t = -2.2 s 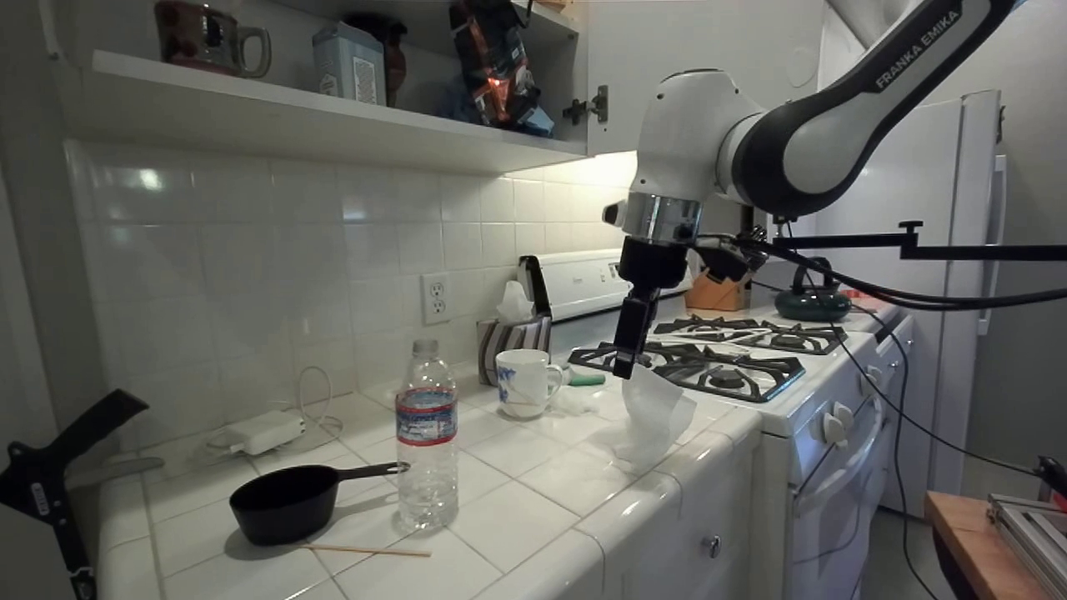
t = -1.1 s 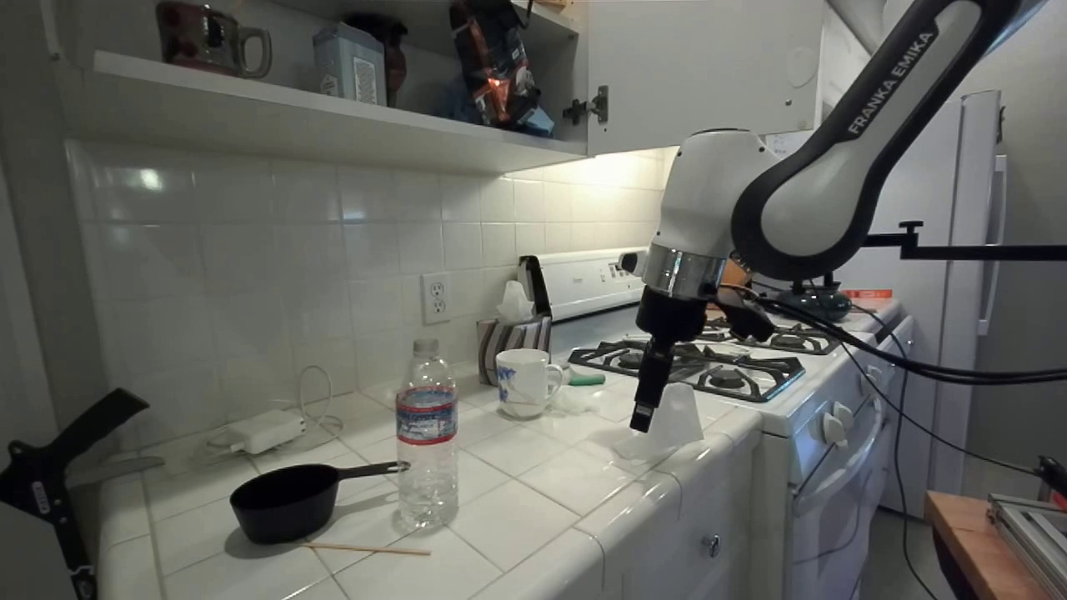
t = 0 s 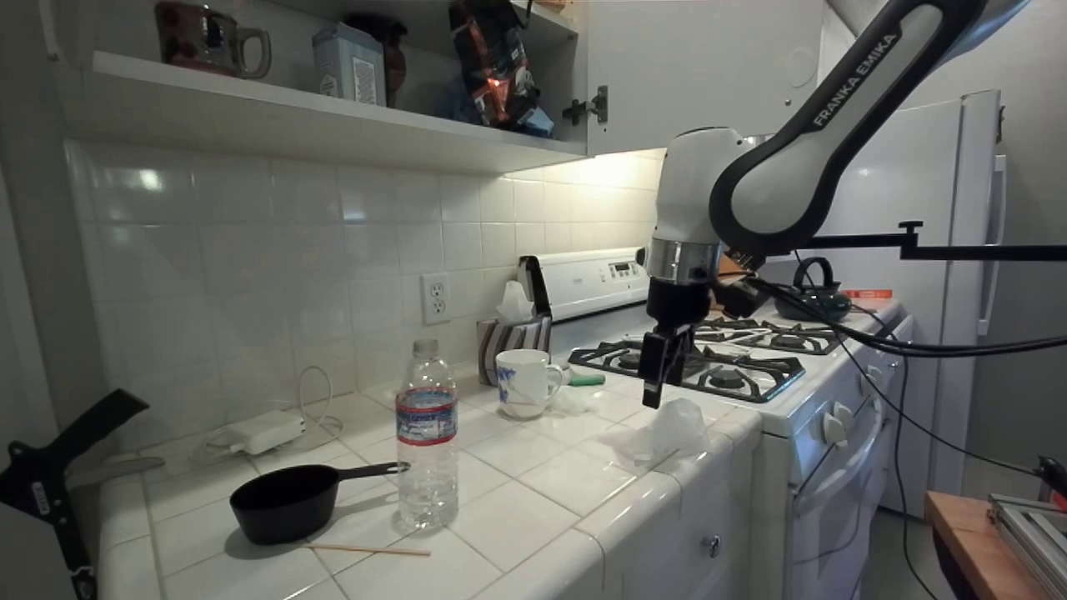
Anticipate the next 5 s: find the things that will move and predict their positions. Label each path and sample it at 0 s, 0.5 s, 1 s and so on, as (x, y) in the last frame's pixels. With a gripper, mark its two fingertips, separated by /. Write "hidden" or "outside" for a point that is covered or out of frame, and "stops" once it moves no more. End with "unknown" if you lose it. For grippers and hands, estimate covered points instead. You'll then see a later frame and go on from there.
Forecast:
white paper tissue: (664, 433) (664, 433) (665, 433) (665, 434) (665, 443) (652, 442) (605, 427) (572, 424) stops
gripper: (672, 384)/(651, 405) (688, 379)/(671, 402) (678, 383)/(660, 407) (666, 408)/(649, 436) (686, 424)/(674, 447) (664, 435)/(660, 441) (610, 422)/(610, 423) (573, 422)/(572, 422) (570, 413)/(558, 423) (583, 412)/(578, 416) (567, 418)/(567, 418)

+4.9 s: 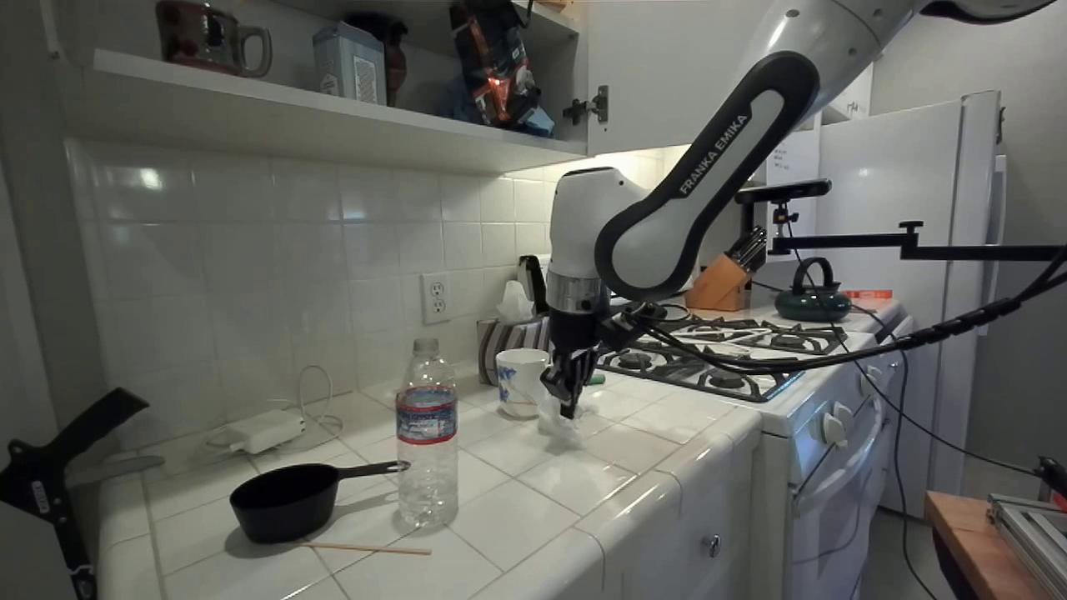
white paper tissue: (570, 423) (569, 423) (530, 441) (504, 451) (493, 452) (488, 449) (483, 447) (461, 447) (457, 445) (469, 440) (472, 445)
gripper: (568, 415)/(568, 415) (570, 426)/(570, 427) (536, 438)/(535, 439) (480, 465)/(480, 466) (509, 442)/(508, 442) (510, 423)/(510, 423) (470, 436)/(470, 436) (441, 434)/(440, 434) (439, 436)/(437, 438) (480, 415)/(462, 431) (506, 401)/(476, 424)

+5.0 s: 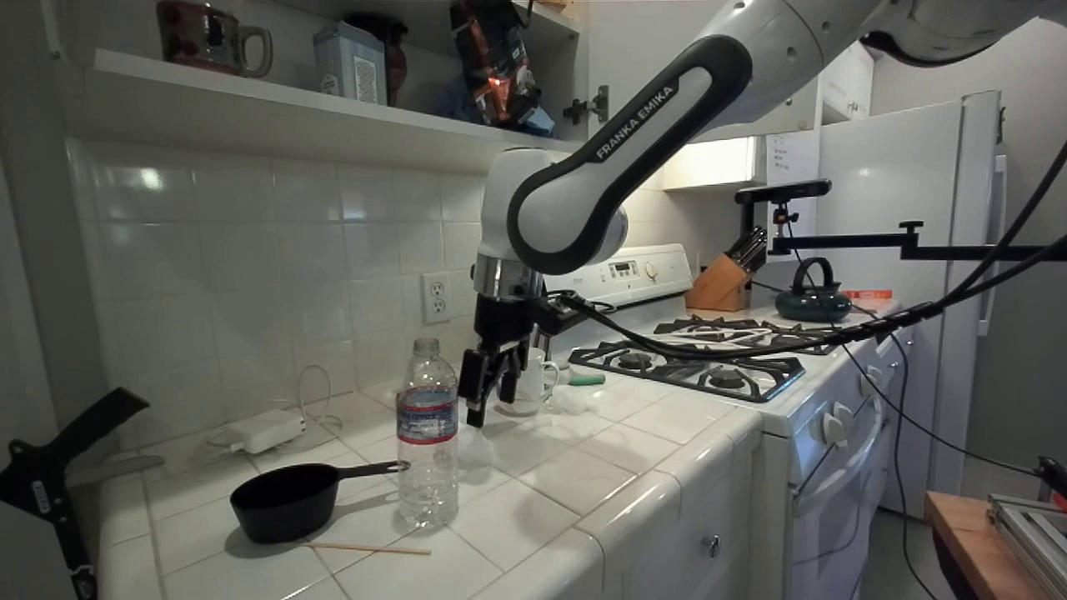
white paper tissue: (472, 445) (472, 445) (473, 446) (476, 447) (506, 445) (584, 430) (633, 419) (606, 416) (555, 419) (497, 423) (440, 427)
gripper: (506, 401)/(476, 424) (506, 419)/(478, 443) (479, 434)/(463, 448) (471, 448)/(471, 448) (510, 450)/(510, 450) (610, 441)/(610, 442) (661, 424)/(661, 425) (617, 415)/(617, 415) (557, 419)/(557, 419) (474, 411)/(474, 411) (418, 414)/(418, 414)

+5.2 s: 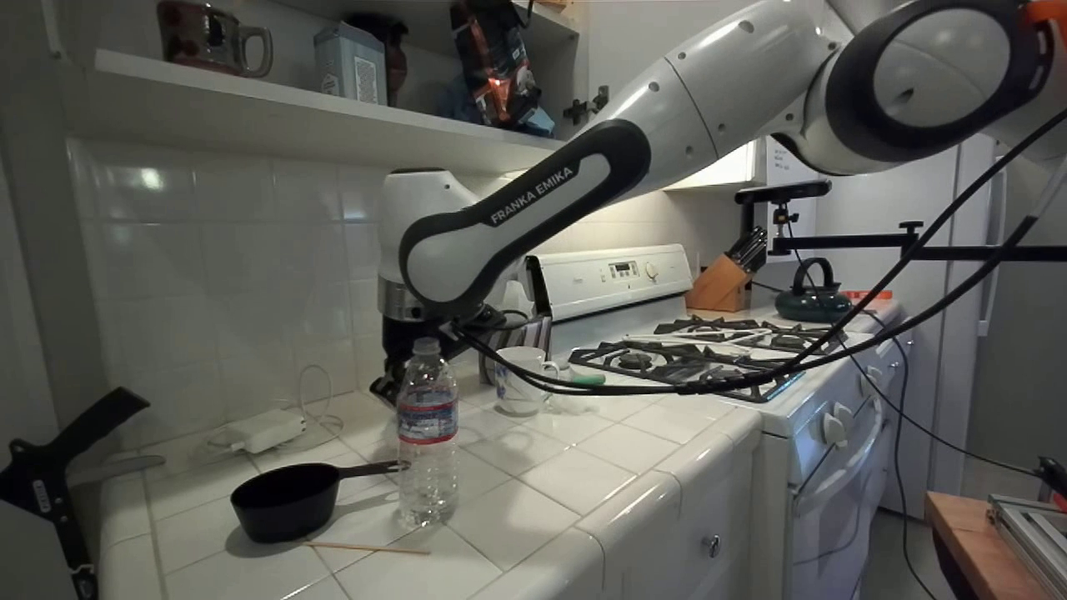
white paper tissue: (417, 428) (422, 429) (450, 433) (480, 437) (484, 437) (485, 439) (481, 441) (444, 440) (407, 441) (415, 445) (463, 440)
gripper: (410, 424)/(409, 424) (442, 430)/(442, 430) (472, 437)/(472, 438) (502, 430)/(498, 439) (504, 409)/(495, 426) (495, 426)/(488, 439) (482, 441)/(480, 443) (443, 444)/(443, 445) (387, 438)/(387, 439) (412, 452)/(411, 452) (447, 443)/(447, 443)

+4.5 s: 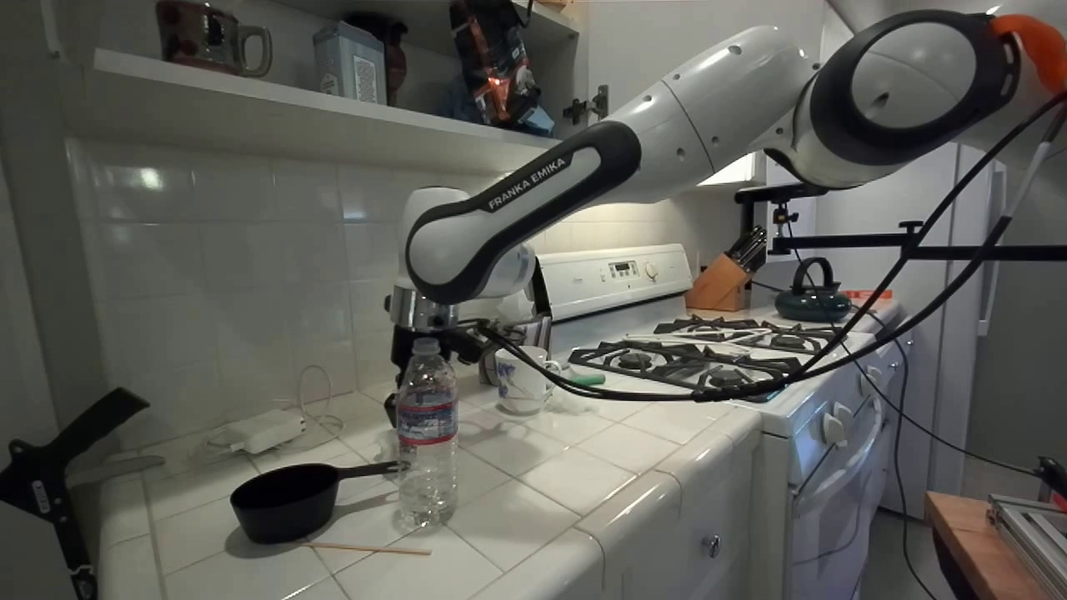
white paper tissue: (412, 445) (460, 440) (508, 435) (558, 429) (611, 420) (650, 407) (624, 398) (598, 387) (582, 390) (581, 396) (579, 400)
gripper: (410, 451)/(409, 451) (443, 444)/(443, 445) (512, 433)/(512, 433) (569, 433)/(569, 434) (623, 423)/(622, 423) (658, 399)/(658, 400) (622, 392)/(622, 392) (605, 376)/(605, 377) (585, 367)/(582, 381) (585, 370)/(584, 396) (583, 392)/(584, 406)

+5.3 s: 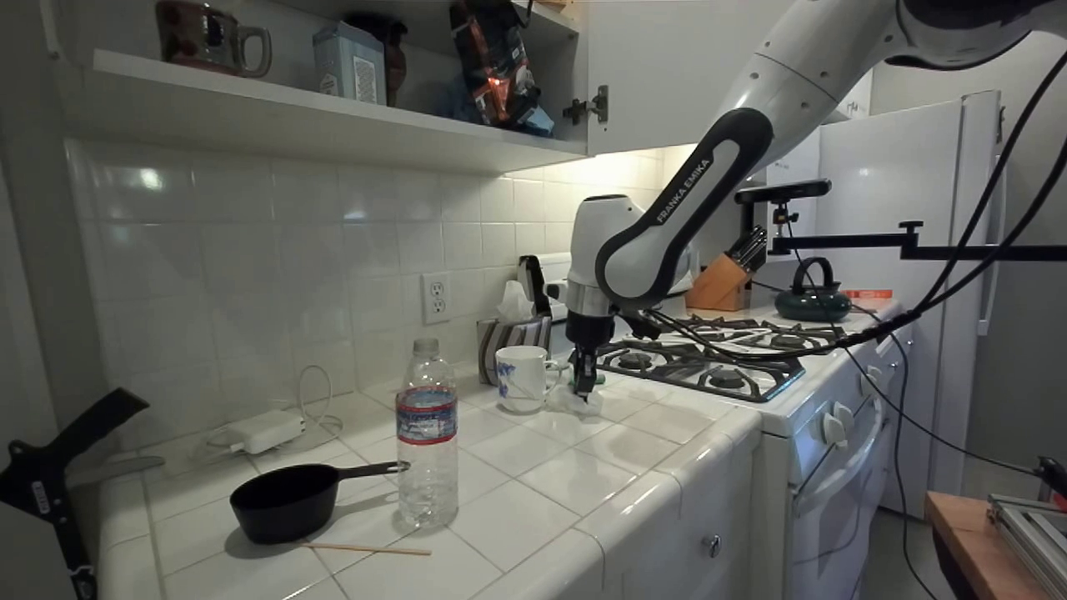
white paper tissue: (575, 400) (570, 412) (565, 435) (551, 453) (546, 446) (568, 433) (602, 423) (613, 414) (552, 427) (480, 419) (447, 423)
gripper: (579, 402)/(580, 405) (570, 414)/(570, 414) (569, 439)/(569, 440) (557, 459)/(557, 460) (546, 431)/(545, 432) (573, 439)/(572, 440) (609, 424)/(609, 425) (623, 414)/(622, 415) (562, 420)/(561, 421) (488, 412)/(488, 413) (448, 425)/(447, 426)

